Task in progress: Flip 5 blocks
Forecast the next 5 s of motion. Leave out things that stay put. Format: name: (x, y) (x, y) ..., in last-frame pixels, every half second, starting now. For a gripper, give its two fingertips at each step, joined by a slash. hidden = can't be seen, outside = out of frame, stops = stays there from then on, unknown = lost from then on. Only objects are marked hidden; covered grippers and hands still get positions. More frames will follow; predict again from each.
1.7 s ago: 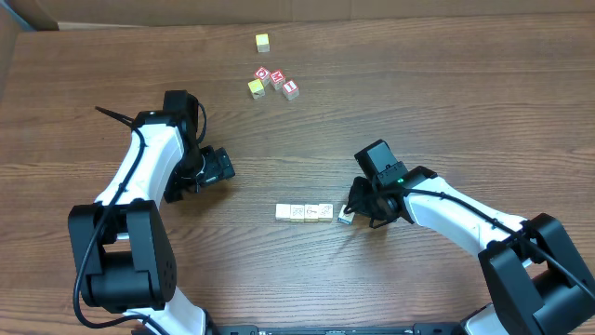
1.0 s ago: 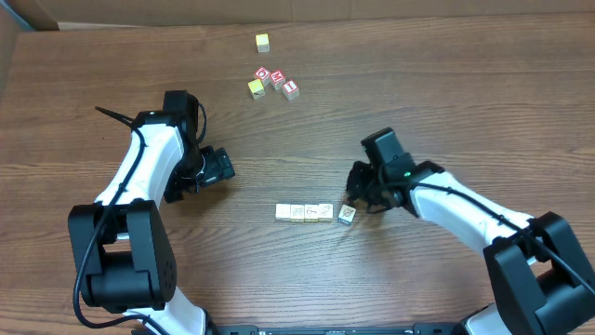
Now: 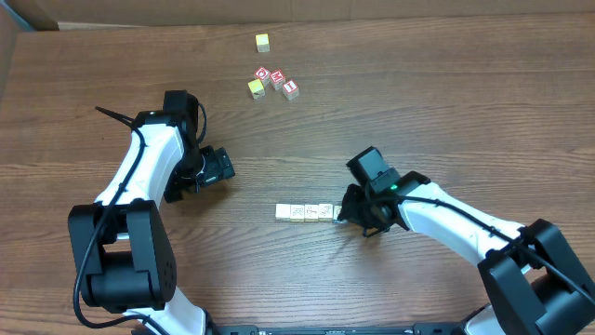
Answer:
robot's right gripper: (351, 214)/(351, 214) (351, 210)/(351, 210) (352, 211)/(352, 211) (345, 229)/(345, 229) (340, 225)/(341, 225) (341, 236)/(341, 236) (347, 191)/(347, 191) (375, 178)/(375, 178) (361, 191)/(361, 191) (353, 197)/(353, 197) (348, 203)/(348, 203)

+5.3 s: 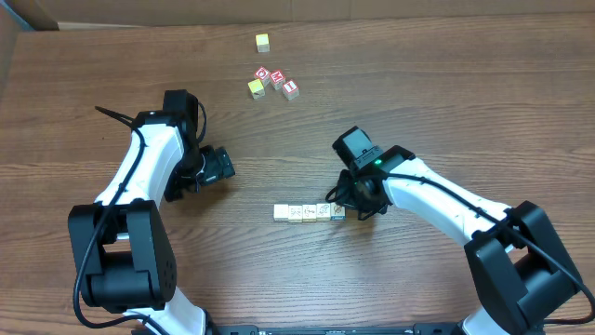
pale wooden block with yellow side: (281, 212) (281, 212) (281, 212) (281, 212) (281, 212) (281, 212) (281, 212) (281, 212) (280, 208) (280, 203) (278, 197)
wooden block with engraved picture: (295, 213) (295, 213) (295, 213) (295, 213) (295, 213) (295, 213) (295, 213) (295, 213) (294, 210) (294, 205) (290, 201)
robot's left gripper: (185, 195)/(225, 177) (232, 188)/(232, 188) (252, 201)/(252, 201) (262, 211)/(263, 211) (265, 212)/(265, 212) (269, 211)/(269, 211) (270, 211)/(270, 211) (270, 211)/(270, 211) (270, 207)/(270, 207) (270, 199)/(270, 199) (269, 191)/(269, 191)
robot's right gripper: (352, 201)/(352, 201) (364, 202)/(364, 202) (363, 202)/(363, 202) (363, 202)/(363, 202) (361, 202)/(362, 202) (355, 204)/(355, 204) (354, 205)/(354, 205) (348, 209)/(348, 209) (346, 208)/(346, 208) (345, 204)/(345, 204) (341, 209)/(341, 209)

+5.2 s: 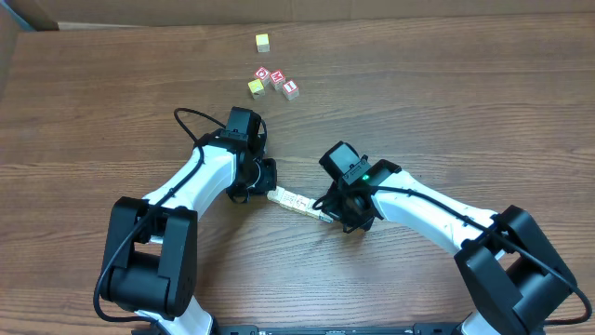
wooden block with engraved picture: (288, 200) (283, 198) (273, 203) stops
wooden block with hammer picture: (301, 205) (293, 205) (271, 216) (267, 219) (267, 219) (267, 219) (267, 219) (267, 219) (267, 218) (269, 217) (271, 215)
wooden block with engraved picture: (313, 209) (303, 214) (262, 235) (254, 239) (254, 239) (254, 239) (254, 239) (254, 239) (257, 238) (262, 234) (267, 231)
wooden leaf block with blue side: (326, 214) (315, 222) (291, 233) (286, 235) stops
robot's left gripper: (268, 188)/(268, 188) (265, 179)/(265, 179) (273, 177)/(273, 177) (273, 175)/(273, 175) (251, 167)/(251, 167) (232, 238)/(232, 238) (230, 243)/(230, 243) (241, 256)/(241, 256) (241, 258)/(241, 258) (244, 252)/(244, 252) (252, 247)/(253, 247)
robot's right gripper: (336, 215)/(336, 215) (323, 225)/(323, 225) (300, 231)/(301, 231) (307, 237)/(307, 237) (303, 222)/(303, 222) (315, 227)/(315, 227) (321, 231)/(321, 231) stops

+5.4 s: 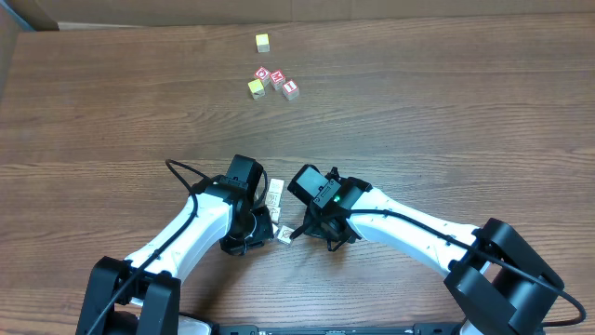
robot's left gripper: (259, 243)/(260, 243) (262, 239)/(262, 239) (263, 240)/(263, 240) (267, 235)/(267, 234) (270, 233)/(270, 233) (261, 191)/(262, 191) (267, 158)/(267, 158) (276, 165)/(276, 165) (276, 165)/(276, 165) (257, 151)/(257, 151) (253, 191)/(253, 191)
robot's right gripper: (324, 228)/(324, 228) (324, 228)/(324, 228) (323, 229)/(323, 229) (323, 229)/(323, 229) (318, 235)/(318, 235) (311, 243)/(311, 243) (302, 249)/(302, 249) (299, 248)/(299, 248) (293, 249)/(293, 249) (293, 255)/(293, 255) (305, 205)/(306, 206)

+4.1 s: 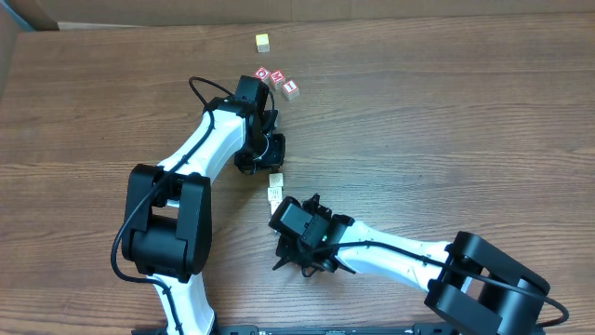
robot's left gripper: (276, 165)/(276, 165) (251, 155)/(251, 154) (254, 195)/(254, 195) (261, 198)/(261, 198) (263, 196)/(263, 196) (265, 196)/(265, 196) (266, 196)/(266, 196) (256, 205)/(256, 205) stops
robot's right gripper: (290, 252)/(290, 252) (292, 247)/(292, 247) (306, 202)/(306, 203) (308, 202)/(309, 202) (309, 202)/(309, 202) (309, 202)/(309, 202) (309, 202)/(309, 202) (302, 198)/(303, 198) (297, 207)/(297, 207) (289, 212)/(289, 212) (288, 212)/(288, 212)

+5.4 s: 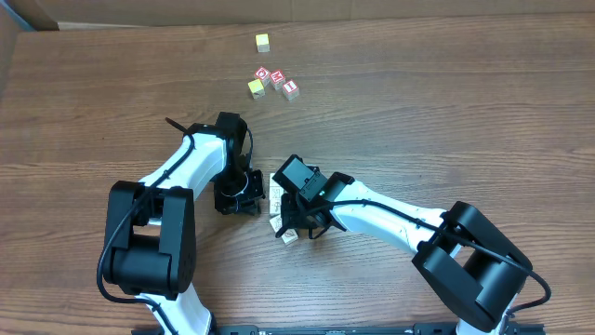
robot's left gripper: (256, 214)/(256, 214) (256, 224)/(256, 224) (265, 222)/(265, 222) (261, 226)/(261, 226) (264, 226)/(264, 226) (267, 221)/(267, 221) (267, 221)/(268, 221) (256, 214)/(257, 214) (251, 178)/(251, 178) (252, 171)/(252, 171) (255, 157)/(255, 157)
robot's right gripper: (294, 218)/(295, 218) (296, 228)/(296, 228) (296, 230)/(296, 230) (295, 225)/(296, 225) (294, 222)/(295, 222) (292, 225)/(292, 225) (289, 226)/(290, 226) (309, 224)/(309, 224) (294, 254)/(294, 254) (282, 247)/(282, 247) (286, 251)/(286, 251)

